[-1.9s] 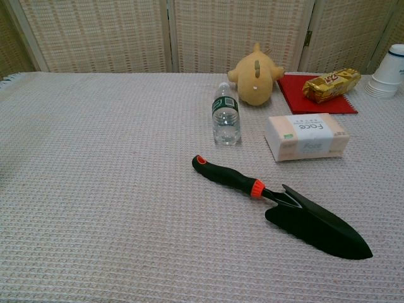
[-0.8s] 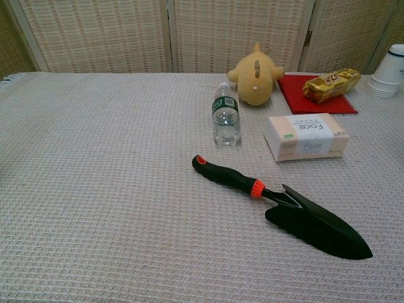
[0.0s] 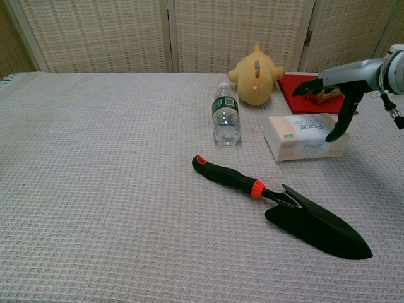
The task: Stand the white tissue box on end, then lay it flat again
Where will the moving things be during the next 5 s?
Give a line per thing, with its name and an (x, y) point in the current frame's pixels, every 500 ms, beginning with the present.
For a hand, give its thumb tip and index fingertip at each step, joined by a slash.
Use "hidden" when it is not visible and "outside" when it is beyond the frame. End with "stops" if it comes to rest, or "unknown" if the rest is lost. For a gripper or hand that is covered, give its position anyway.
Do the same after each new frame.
white tissue pack: (306, 136) (306, 137) (307, 138) (309, 139) (299, 119) (311, 98) (302, 119) (315, 120) (329, 126) (337, 128) (338, 127)
robot hand: (326, 140)/(293, 95) (309, 149)/(279, 108) (299, 152)/(273, 118) (295, 151)/(275, 122) (285, 125)/(275, 92) (312, 86)/(309, 63) (305, 108)/(302, 83) (318, 112)/(314, 85) (335, 121)/(328, 92) (344, 130)/(338, 96) (344, 133)/(340, 94)

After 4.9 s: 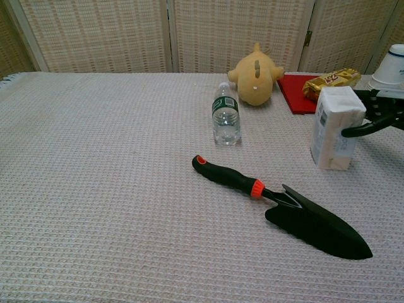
white tissue pack: (337, 127) (342, 126) (344, 126) (345, 126) (345, 126) (345, 126) (345, 127) (346, 127) (336, 115) (326, 87) (301, 104)
robot hand: (342, 133)/(340, 95) (350, 133)/(344, 90) (372, 123)/(351, 74) (372, 111)/(337, 58) (368, 114)/(329, 62) (365, 122)/(329, 76) (361, 125)/(330, 87) (360, 122)/(336, 92) (350, 109)/(332, 77) (350, 84)/(342, 55) (326, 102)/(319, 73)

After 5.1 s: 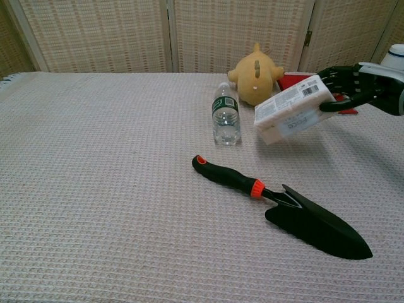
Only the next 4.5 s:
white tissue pack: (295, 109) (284, 118) (290, 128) (298, 139) (301, 142) (303, 140) stops
robot hand: (320, 107)/(312, 79) (307, 117)/(301, 86) (315, 133)/(306, 102) (323, 149)/(310, 119) (327, 154)/(311, 122) (327, 154)/(309, 119) (329, 154)/(307, 115) (333, 154)/(310, 109) (364, 142)/(341, 81) outside

